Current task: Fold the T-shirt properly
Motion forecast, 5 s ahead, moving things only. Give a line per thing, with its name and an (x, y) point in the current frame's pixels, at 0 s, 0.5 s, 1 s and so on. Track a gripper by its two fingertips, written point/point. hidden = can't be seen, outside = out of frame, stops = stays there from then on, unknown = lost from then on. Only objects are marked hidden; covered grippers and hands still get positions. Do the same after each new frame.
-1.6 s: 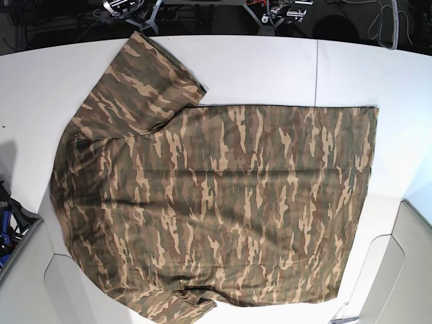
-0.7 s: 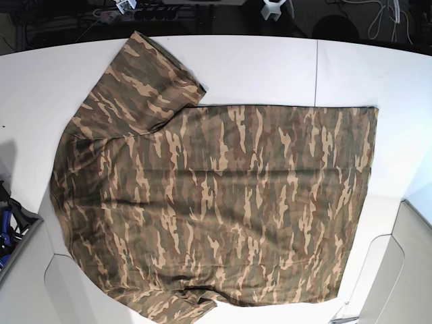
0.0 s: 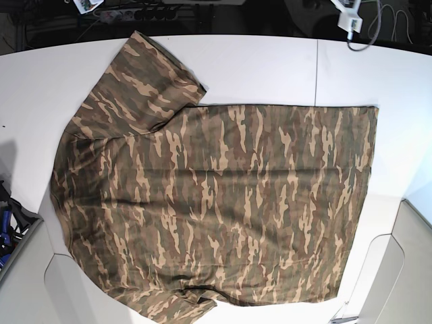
camouflage T-shirt: (206, 192) (206, 192) (206, 192) (206, 192) (206, 193) (205, 193) (205, 193) (205, 192) (204, 187) (206, 183) (210, 187)
robot's left gripper: (309, 11)/(304, 11) (375, 52)/(362, 50) (402, 86)/(380, 85) (388, 118)/(370, 121) (366, 124)/(348, 124) (348, 118)/(347, 118) (348, 118)/(347, 117) (350, 119)/(349, 119) (354, 111)/(353, 111) (361, 111)/(360, 111) (388, 128)/(386, 127)
robot's right gripper: outside (88, 58)/(84, 60) (90, 70)/(73, 69) (120, 66)/(104, 64) (137, 66)/(122, 64) (126, 65)/(125, 65) (126, 65)/(125, 65) (123, 64)/(123, 64) (122, 57)/(122, 57) (108, 55)/(107, 55) (90, 75)/(89, 75)

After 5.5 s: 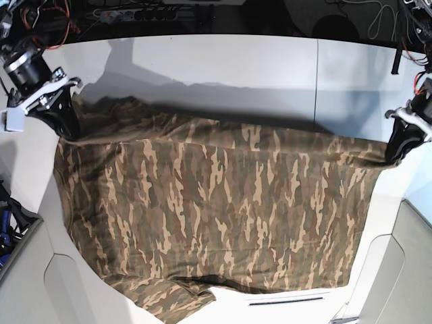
camouflage T-shirt: (209, 204) (206, 218) (209, 223) (209, 223) (209, 223) (209, 223) (209, 223) (209, 219) (204, 195) (196, 158) (190, 143)
robot's left gripper: (385, 162)/(384, 161) (367, 191)/(366, 191) (372, 198)/(370, 198) (392, 193)/(381, 197) (398, 172)/(384, 179) (390, 166)/(374, 175) (379, 169)/(363, 177) (363, 170)/(362, 171) (371, 144)/(370, 145) (364, 110)/(363, 110) (353, 89)/(352, 89)
robot's right gripper: (73, 137)/(73, 138) (79, 202)/(79, 202) (100, 222)/(99, 222) (85, 211)/(71, 207) (52, 167)/(41, 159) (63, 165)/(51, 158) (94, 176)/(87, 171) (97, 166)/(96, 166) (78, 134)/(77, 134) (55, 97)/(54, 97) (47, 78)/(46, 78)

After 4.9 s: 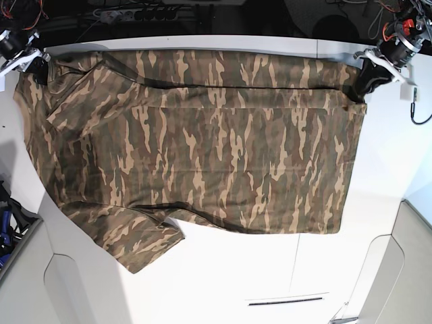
camouflage T-shirt: (190, 143) (190, 140) (190, 140) (190, 140) (190, 140) (191, 141) (192, 141) (192, 139) (189, 130) (185, 112) (184, 111)
robot's left gripper: (356, 93)/(355, 92) (382, 94)/(371, 93) (423, 133)/(412, 134) (398, 193)/(381, 194) (365, 205)/(349, 210) (336, 212)/(320, 217) (324, 217)/(323, 217) (331, 229)/(330, 229) (346, 204)/(345, 204) (340, 156)/(339, 156) (332, 153)/(331, 152)
robot's right gripper: (46, 80)/(46, 79) (37, 91)/(26, 87) outside (20, 204)/(10, 197) (48, 195)/(37, 189) (86, 205)/(75, 200) (82, 201)/(81, 200) (76, 211)/(75, 211) (57, 193)/(56, 193) (49, 145)/(48, 145) (49, 160)/(34, 156)

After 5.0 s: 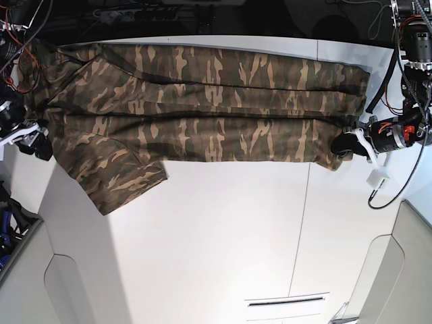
camouflage T-shirt: (184, 111) (184, 111) (185, 110) (186, 108) (188, 100) stops
robot's left gripper: (332, 153)/(331, 152) (332, 153)/(331, 152) (332, 153)/(331, 153) (331, 153)/(330, 153) (342, 146)/(341, 146) (341, 136)/(332, 131) (380, 151)/(371, 148) (378, 129)/(362, 125) (370, 113)/(353, 111) (361, 111)/(344, 109) (334, 109)/(332, 108)
robot's right gripper: (49, 160)/(34, 156) (68, 183)/(53, 178) (102, 179)/(98, 178) (103, 181)/(102, 182) (64, 130)/(64, 130) (77, 97)/(64, 97) (44, 115)/(28, 114) (63, 118)/(63, 118) (94, 99)/(94, 99) (93, 101)/(93, 101) (93, 104)/(93, 104)

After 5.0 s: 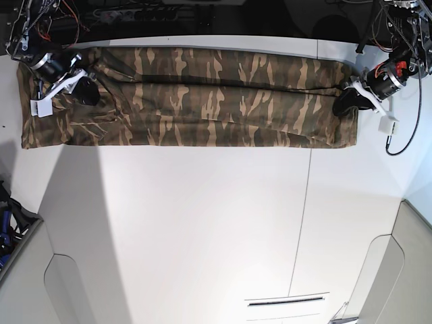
camouflage T-shirt: (186, 98) (182, 101) (178, 104) (175, 108) (178, 107) (178, 107) (179, 107) (146, 108) (109, 119) (111, 130) (136, 126)
robot's left gripper: (334, 109)/(332, 108) (360, 153)/(358, 153) (334, 164)/(331, 162) (249, 139)/(236, 124) (192, 129)/(172, 105) (190, 125)/(170, 101) (193, 128)/(173, 103) (227, 151)/(204, 127) (267, 138)/(243, 120) (232, 103)/(211, 86) (243, 109)/(221, 93)
robot's right gripper: (93, 104)/(93, 104) (56, 127)/(56, 127) (49, 128)/(49, 128) (46, 126)/(46, 126) (46, 110)/(31, 104) (79, 102)/(66, 97) (95, 105)/(88, 103) (65, 105)/(64, 105) (4, 146)/(3, 146) (84, 171)/(82, 171) (187, 132)/(162, 145)

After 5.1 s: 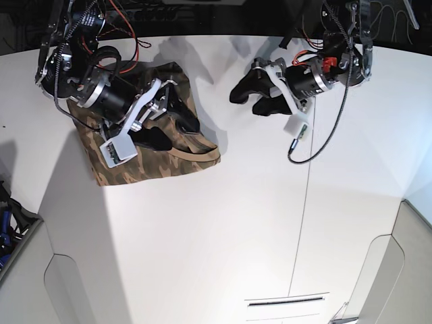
camouflage T-shirt: (140, 126) (140, 126) (141, 125) (141, 124) (142, 125) (147, 127) (160, 131) (192, 139) (211, 140) stops
robot's left gripper: (256, 115)/(234, 101) (259, 137)/(235, 114) (240, 132)/(216, 106) (239, 131)/(217, 107) (182, 89)/(177, 81) (153, 74)/(149, 68) (208, 120)/(203, 115) (239, 172)/(233, 169) (261, 193)/(255, 190) (300, 114)/(294, 110) outside
robot's right gripper: (194, 132)/(169, 146) (147, 170)/(132, 175) (149, 113)/(149, 113) (208, 109)/(208, 110) (121, 192)/(121, 192) (117, 201)/(117, 201) (118, 166)/(118, 166) (157, 128)/(157, 128) (162, 131)/(162, 131) (108, 105)/(107, 105) (111, 7)/(111, 7)

